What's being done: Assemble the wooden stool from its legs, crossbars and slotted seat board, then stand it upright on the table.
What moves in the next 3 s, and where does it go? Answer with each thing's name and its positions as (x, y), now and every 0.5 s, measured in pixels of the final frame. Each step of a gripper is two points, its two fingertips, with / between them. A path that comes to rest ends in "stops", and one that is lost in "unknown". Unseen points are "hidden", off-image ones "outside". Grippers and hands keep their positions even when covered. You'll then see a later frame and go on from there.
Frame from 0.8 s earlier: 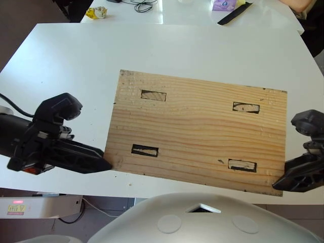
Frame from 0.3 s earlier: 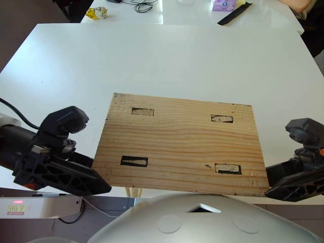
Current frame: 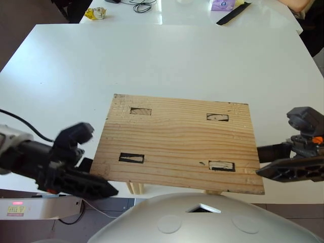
wooden stool: (177, 146) (179, 145) (179, 145) (188, 127) (188, 106) (188, 85) (188, 68)
left gripper: (118, 192)/(113, 171) (118, 206)/(118, 185) (127, 221)/(126, 195) (150, 189)/(145, 171) (132, 155)/(136, 145) (114, 120)/(126, 118) (99, 93)/(118, 97)
right gripper: (256, 172)/(243, 155) (270, 149)/(256, 139) (249, 207)/(247, 186) (216, 177)/(221, 161) (225, 152)/(235, 141) (234, 126)/(249, 120) (241, 106)/(260, 104)

